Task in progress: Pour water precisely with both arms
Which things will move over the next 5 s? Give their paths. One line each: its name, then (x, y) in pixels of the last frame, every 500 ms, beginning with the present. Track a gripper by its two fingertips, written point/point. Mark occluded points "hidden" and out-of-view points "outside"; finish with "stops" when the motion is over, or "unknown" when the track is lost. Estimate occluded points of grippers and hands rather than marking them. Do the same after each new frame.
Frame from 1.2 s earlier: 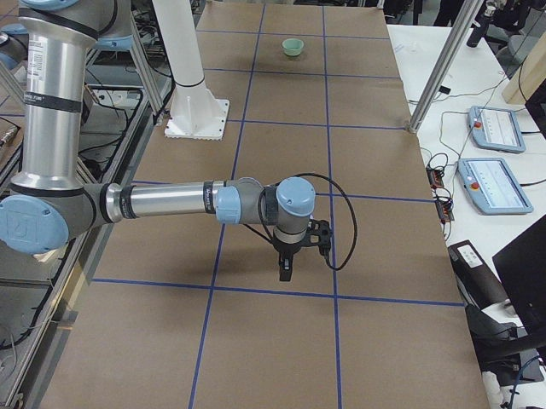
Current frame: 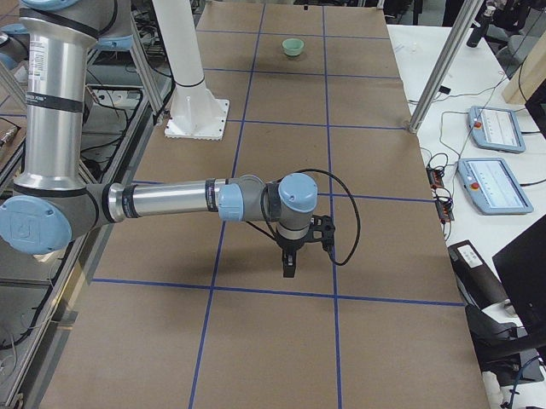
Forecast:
light green bowl: (293, 47) (293, 47) (293, 47) (293, 47) (293, 47) (292, 48) (296, 50) (304, 52) (311, 60) (314, 85) (317, 110)
robot's left gripper: (309, 1)/(308, 9) (311, 12)/(309, 20) (307, 31)/(308, 37) (302, 35)/(302, 42) (297, 39)/(297, 46) (293, 42)/(294, 46) (292, 44)/(292, 44) (295, 45)/(295, 45) (314, 52)/(314, 52) (318, 80)/(319, 80) (314, 105)/(314, 106)
robot's right gripper: (287, 245)/(287, 273) (288, 243)/(289, 272) (290, 243)/(291, 271) (293, 238)/(292, 266) (295, 236)/(295, 264) (296, 236)/(295, 263) (296, 236)/(295, 264) (297, 236)/(296, 263) (301, 230)/(300, 258) stops

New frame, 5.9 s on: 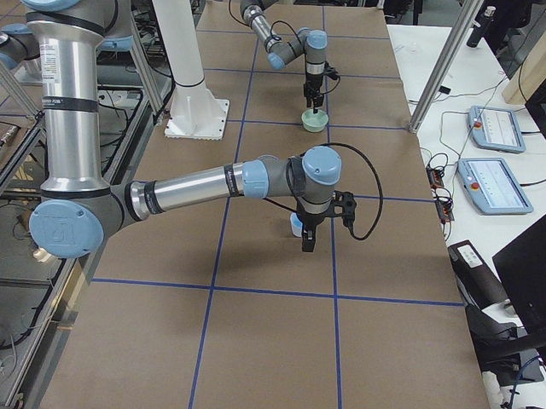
robot's left gripper: (312, 107)/(316, 112) (322, 75)/(331, 82) (324, 59)/(332, 66) (323, 57)/(332, 64) (323, 57)/(331, 64) (322, 58)/(330, 65) (321, 58)/(330, 66) (322, 57)/(330, 65) (319, 50)/(324, 58) (317, 39)/(321, 48) (316, 37)/(320, 46)
robot's right gripper: (306, 220)/(306, 247) (312, 201)/(314, 227) (293, 191)/(289, 210) (280, 188)/(269, 203) (275, 194)/(261, 206) (284, 204)/(270, 215) (292, 202)/(279, 214) (294, 210)/(282, 223) (295, 217)/(284, 231) (298, 221)/(287, 235) (298, 224)/(288, 237)

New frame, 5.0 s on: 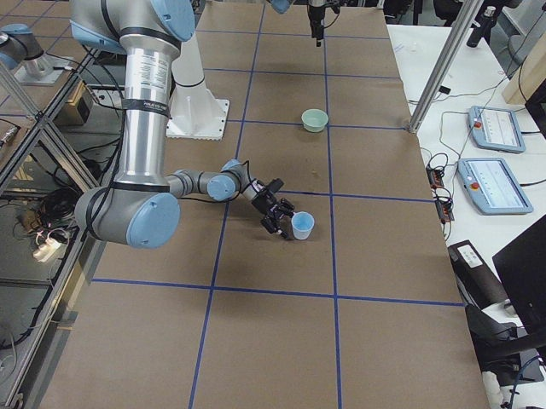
light blue cup: (302, 225) (304, 226) (305, 227) (306, 228) (306, 228) (310, 229) (319, 227) (328, 224) (326, 198) (323, 167) (319, 137)
robot's right gripper: (298, 223)/(288, 237) (302, 226)/(291, 240) (306, 222)/(295, 235) (309, 223)/(297, 236) (312, 228)/(300, 242) (316, 234)/(306, 248) (321, 237)/(314, 248) (332, 229)/(327, 241) (338, 201)/(337, 213) (327, 163)/(330, 175) (313, 137)/(319, 150)

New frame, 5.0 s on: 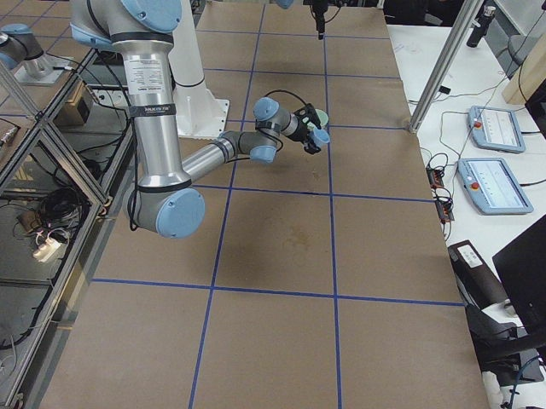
light blue cup: (319, 138) (314, 126) (311, 116) (310, 110) (309, 104) (307, 102) (305, 104) (303, 106) (299, 107) stops
robot's left gripper: (320, 30)/(322, 38) (323, 22)/(324, 31) stops
robot's right gripper: (314, 138)/(319, 151) (306, 123)/(314, 135) (307, 111)/(314, 122) (304, 103)/(311, 113) (303, 102)/(310, 112) (305, 105)/(313, 114) (303, 106)/(310, 115) (297, 107)/(304, 116) (293, 107)/(299, 116) stops

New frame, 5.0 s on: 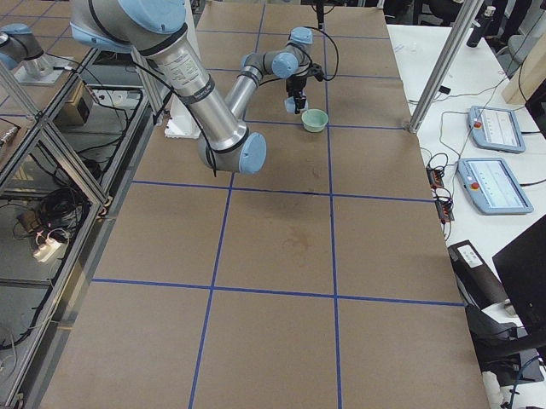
light blue cup: (296, 105) (303, 102) (309, 99) (317, 104) (326, 121) (329, 164) (331, 207) (327, 230) (319, 235) (310, 233) (307, 238)
robot's right gripper: (290, 104)/(296, 114) (295, 103)/(301, 112) (303, 101)/(310, 111) (311, 100)/(318, 110) (325, 124)/(328, 134) (336, 169)/(335, 179) (337, 213)/(331, 227) (336, 237)/(327, 252) (327, 232)/(319, 247) (318, 231)/(310, 245) (316, 242)/(308, 256)

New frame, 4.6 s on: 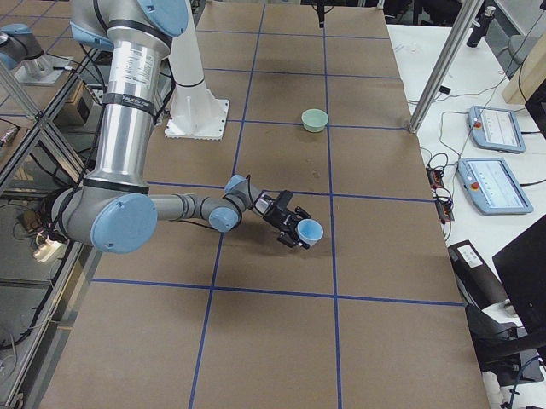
light blue cup: (309, 233) (307, 239) (306, 246) (304, 251) (302, 253) (301, 254) stops
robot's right gripper: (317, 232)/(310, 247) (316, 243)/(308, 257) (314, 250)/(306, 264) (313, 252)/(304, 266) (311, 253)/(303, 268) (311, 252)/(301, 269) (310, 251)/(299, 270) (305, 248)/(294, 267) (300, 246)/(290, 266) (296, 239)/(286, 259) (291, 228)/(282, 248)

